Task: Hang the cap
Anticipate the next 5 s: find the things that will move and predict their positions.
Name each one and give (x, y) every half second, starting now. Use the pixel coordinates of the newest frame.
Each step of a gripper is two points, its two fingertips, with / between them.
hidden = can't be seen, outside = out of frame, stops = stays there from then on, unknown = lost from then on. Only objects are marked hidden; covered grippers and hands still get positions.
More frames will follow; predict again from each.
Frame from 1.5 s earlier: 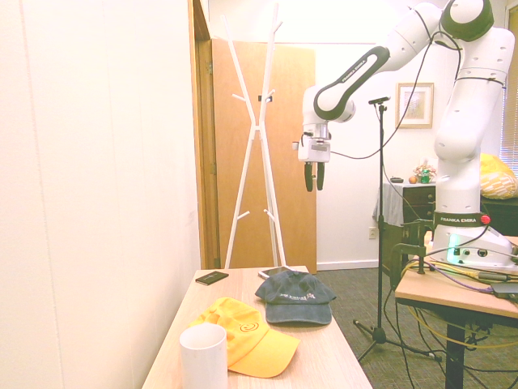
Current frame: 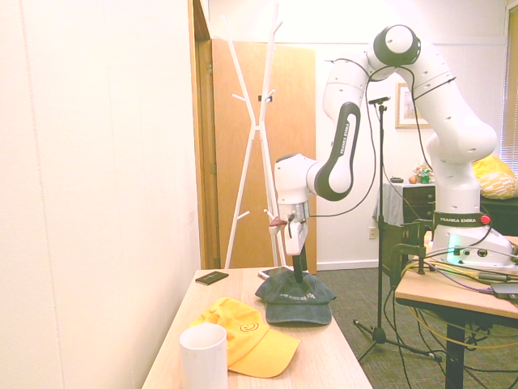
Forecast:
dark gray baseball cap: (296, 297) (296, 297) (296, 297) (295, 294) (281, 264) (274, 197) (271, 138) (267, 113) (263, 110) (262, 113) (266, 119)
robot gripper: (299, 283)/(305, 276) (299, 284)/(302, 278) (301, 282)/(301, 280) (298, 276)/(298, 273) (284, 233)/(284, 230) (276, 175)/(276, 173) (274, 121)/(274, 120) (270, 98)/(270, 97) (264, 96)/(264, 94) (264, 99)/(264, 94) (265, 105)/(267, 93)

